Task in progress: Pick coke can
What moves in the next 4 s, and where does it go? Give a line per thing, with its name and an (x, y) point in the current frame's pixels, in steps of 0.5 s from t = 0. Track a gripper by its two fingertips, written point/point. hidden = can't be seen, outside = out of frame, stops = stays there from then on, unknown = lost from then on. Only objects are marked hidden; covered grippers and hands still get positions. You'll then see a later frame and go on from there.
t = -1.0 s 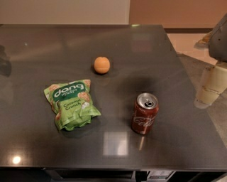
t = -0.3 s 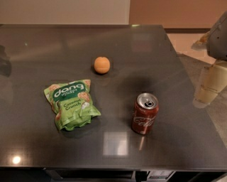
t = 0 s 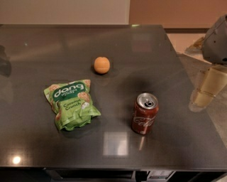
red coke can: (145, 114) (145, 114) (145, 114) (145, 114) (145, 114) (145, 114) (143, 112) (143, 107) (145, 98)
robot gripper: (184, 52)/(194, 109) (169, 63)/(181, 120) (160, 70)/(173, 127) (154, 76)/(166, 131) (148, 81)/(159, 132) (142, 85)/(152, 133) (137, 97)/(142, 122) (137, 91)/(141, 114) (138, 82)/(142, 105)

